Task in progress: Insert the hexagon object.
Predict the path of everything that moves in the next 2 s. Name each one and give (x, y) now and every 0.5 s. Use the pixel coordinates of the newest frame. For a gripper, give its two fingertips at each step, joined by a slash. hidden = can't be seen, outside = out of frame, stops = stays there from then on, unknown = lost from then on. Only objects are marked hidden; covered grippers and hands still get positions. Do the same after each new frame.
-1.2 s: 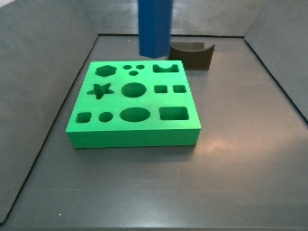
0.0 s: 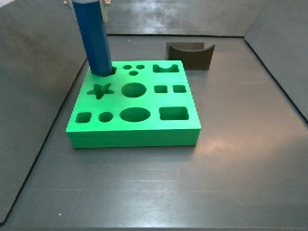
blue hexagonal peg: (94, 37) (99, 36) (102, 37) (103, 46) (104, 54)
robot gripper: (77, 22)/(105, 21) (83, 21)/(112, 20) (86, 21)/(115, 20) (88, 33)/(115, 32) (90, 44)/(115, 43)

